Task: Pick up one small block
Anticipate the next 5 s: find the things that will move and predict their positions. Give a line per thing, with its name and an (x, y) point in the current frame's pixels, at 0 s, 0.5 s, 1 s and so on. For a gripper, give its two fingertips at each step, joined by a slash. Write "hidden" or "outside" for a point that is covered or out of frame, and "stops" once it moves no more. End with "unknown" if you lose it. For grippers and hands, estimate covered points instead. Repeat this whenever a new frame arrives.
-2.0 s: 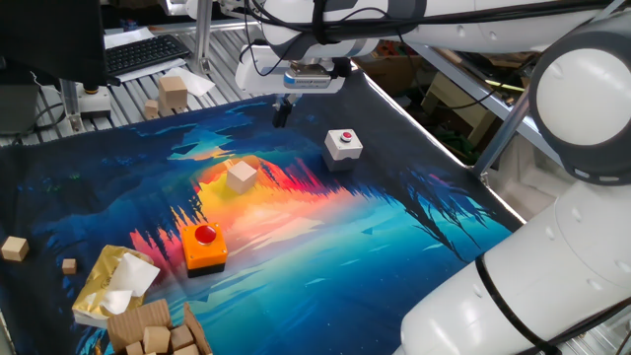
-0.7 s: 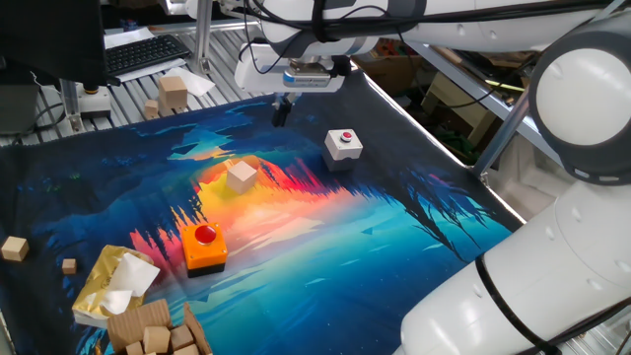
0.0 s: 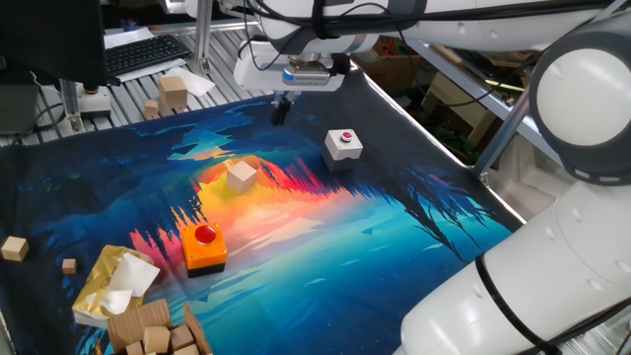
robot gripper: (274, 124)/(280, 124) (273, 124)/(280, 124) (271, 123)/(278, 123) (267, 121)/(273, 121) (260, 116)/(266, 116) (249, 110)/(255, 110) (245, 109)/(251, 109) stops

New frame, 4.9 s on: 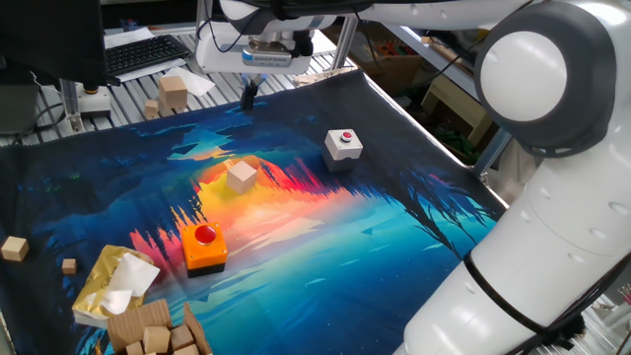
robot gripper: (244, 109)/(249, 109) (244, 111)/(249, 111) (243, 116)/(249, 116) (239, 130)/(245, 129) (237, 138)/(243, 137) (236, 147)/(242, 146) (236, 156)/(242, 155) (238, 162)/(243, 161) (233, 164)/(247, 160) (226, 167)/(253, 159) (224, 168)/(256, 159)

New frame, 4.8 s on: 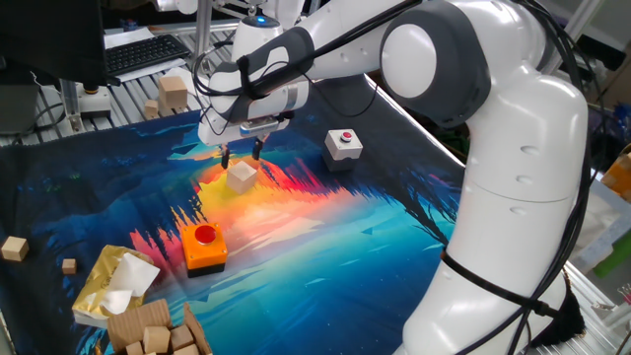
robot gripper: (224, 168)/(255, 159) (223, 169)/(257, 159) (223, 172)/(258, 162) (224, 175)/(258, 164) (224, 175)/(258, 164) (224, 175)/(259, 164) (224, 176)/(259, 165) (224, 178)/(259, 167) (224, 181)/(258, 170) stops

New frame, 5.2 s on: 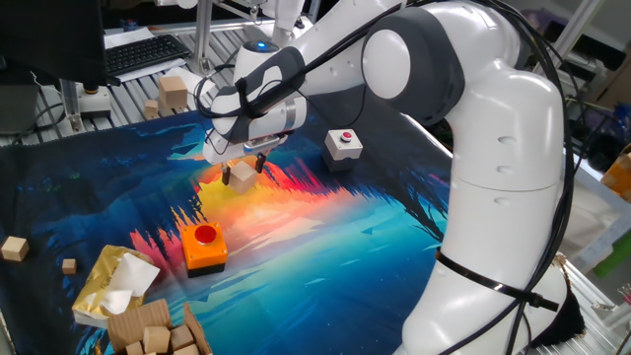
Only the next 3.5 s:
wooden block: (242, 177) (243, 177) (243, 177) (244, 169) (246, 156) (246, 150) stops
robot gripper: (226, 184)/(258, 172) (231, 181)/(253, 169) (231, 181)/(253, 169) (231, 174)/(255, 161) (232, 160)/(258, 148) (233, 153)/(259, 142) stops

